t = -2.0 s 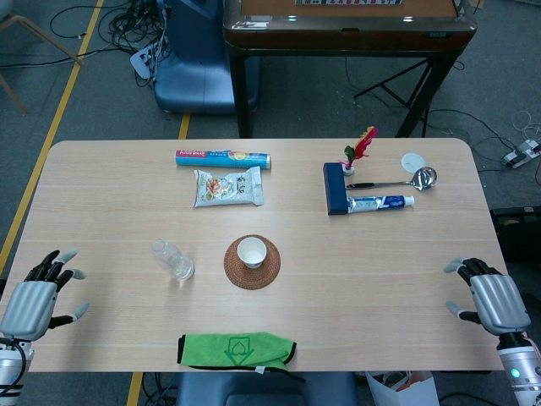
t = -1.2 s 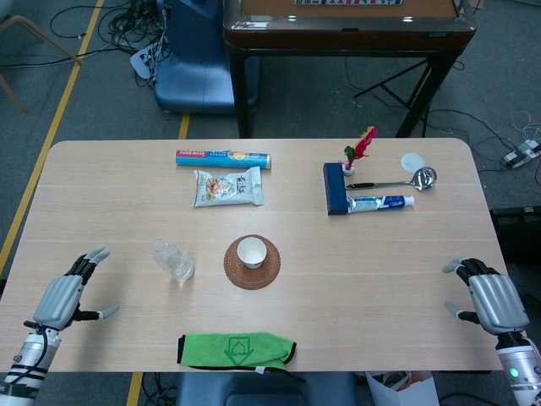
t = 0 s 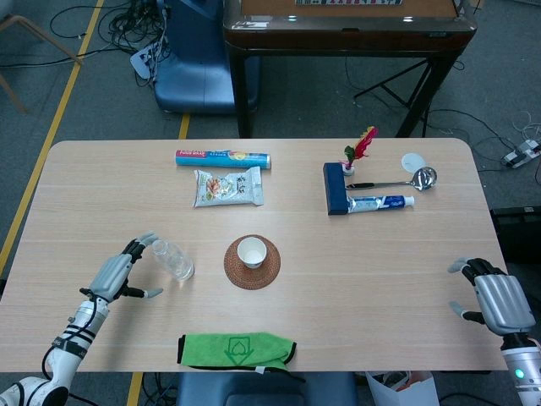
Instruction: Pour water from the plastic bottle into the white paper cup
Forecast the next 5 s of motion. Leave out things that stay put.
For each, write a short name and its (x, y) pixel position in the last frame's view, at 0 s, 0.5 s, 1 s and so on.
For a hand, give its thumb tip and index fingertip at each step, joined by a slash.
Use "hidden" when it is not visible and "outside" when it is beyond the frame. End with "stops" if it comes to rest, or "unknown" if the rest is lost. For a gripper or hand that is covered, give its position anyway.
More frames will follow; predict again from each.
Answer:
clear plastic bottle: (174, 261) (174, 261) (174, 261) (176, 261) (179, 261) (180, 262) (183, 261) (187, 257) (192, 255) (195, 252) (196, 249)
left robot hand: (162, 290)/(158, 239) (169, 287)/(164, 237) (175, 282)/(170, 234) (183, 279)/(177, 231) (189, 274)/(180, 227) (191, 274)/(185, 239) (193, 274)/(187, 247) (199, 271)/(192, 244) (203, 269)/(199, 241) (200, 266)/(200, 239) (196, 264)/(199, 239)
right robot hand: (450, 302)/(448, 271) (452, 301)/(451, 270) (452, 301)/(451, 270) (452, 301)/(451, 270) (454, 301)/(452, 270) (454, 301)/(453, 270) (456, 301)/(455, 270) (458, 300)/(457, 269) stops

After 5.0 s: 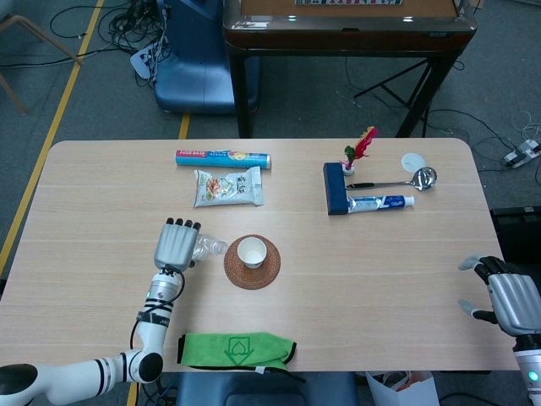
clear plastic bottle: (196, 249) (200, 248) (198, 248) (196, 246) (199, 246) (197, 244) (202, 243) (200, 241) stops

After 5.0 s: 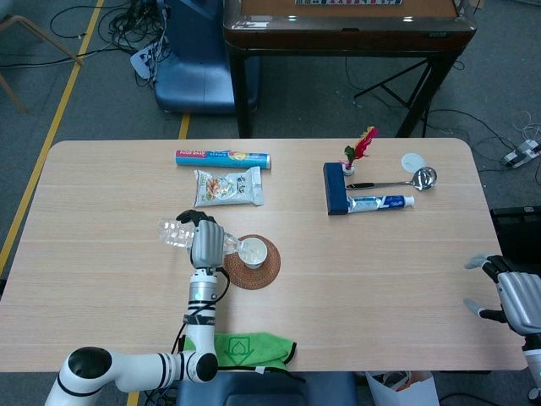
clear plastic bottle: (201, 239) (202, 242) (207, 247) (208, 242) (199, 239) (191, 241) (184, 244) (182, 244) stops
left robot hand: (193, 254)/(201, 233) (194, 257)/(203, 236) (200, 261)/(211, 239) (200, 257)/(209, 234) (207, 254)/(200, 230) (203, 253)/(192, 228) (198, 254)/(187, 228) (195, 256)/(184, 229) (191, 258)/(179, 220) (176, 265)/(167, 226) (154, 273)/(151, 242)

